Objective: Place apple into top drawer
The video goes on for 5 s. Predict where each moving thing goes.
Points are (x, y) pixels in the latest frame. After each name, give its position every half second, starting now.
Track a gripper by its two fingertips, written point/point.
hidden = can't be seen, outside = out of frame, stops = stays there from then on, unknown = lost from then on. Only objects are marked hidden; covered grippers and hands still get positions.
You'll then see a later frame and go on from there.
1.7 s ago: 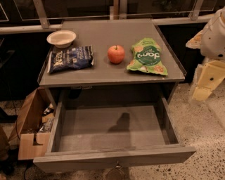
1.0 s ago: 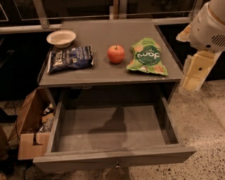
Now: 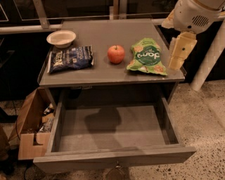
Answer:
robot gripper: (171, 72)/(162, 25) (159, 71)/(153, 27) (147, 70)/(144, 29) (135, 67)/(133, 30) (128, 64)/(126, 28) (124, 62)/(121, 28) (121, 62)/(118, 29) (120, 61)/(117, 30) (118, 60)/(115, 31) (116, 60)/(114, 31) (112, 60)/(109, 32)

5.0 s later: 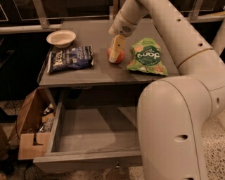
red apple: (116, 54) (116, 54) (116, 54) (116, 54) (116, 54) (116, 54) (116, 53) (115, 52) (115, 47) (117, 41) (118, 40)
robot gripper: (112, 60)/(109, 32) (114, 61)/(111, 34) (116, 62)/(113, 36) (117, 63)/(115, 37) (116, 63)/(115, 40) (115, 62)/(114, 43) (115, 61)/(114, 45) (114, 60)/(113, 47) (114, 56)/(114, 42) (116, 51)/(116, 35) (118, 50)/(117, 34)

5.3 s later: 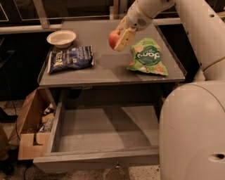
red apple: (118, 39) (125, 43) (128, 51) (130, 60) (131, 64) (136, 71) (139, 84) (137, 90) (135, 96) (133, 102) (128, 111)
robot gripper: (117, 50)/(117, 33) (123, 54)/(123, 36) (126, 61)/(126, 44) (128, 71)/(127, 53) (129, 75)/(129, 57) (133, 82)/(133, 63) (135, 96)/(136, 76) (133, 102)/(134, 82) (131, 107)/(132, 88) (128, 113)/(130, 96) (123, 121)/(125, 105)

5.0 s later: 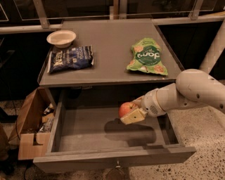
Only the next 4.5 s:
red apple: (128, 111) (127, 114) (125, 119) (122, 123) (120, 126) (119, 128) (118, 130) stops
robot gripper: (123, 121)/(125, 105) (122, 124)/(124, 108) (119, 129)/(121, 113) (117, 133)/(119, 118) (115, 136)/(117, 121) (114, 137)/(116, 123) (112, 139)/(115, 124) stops

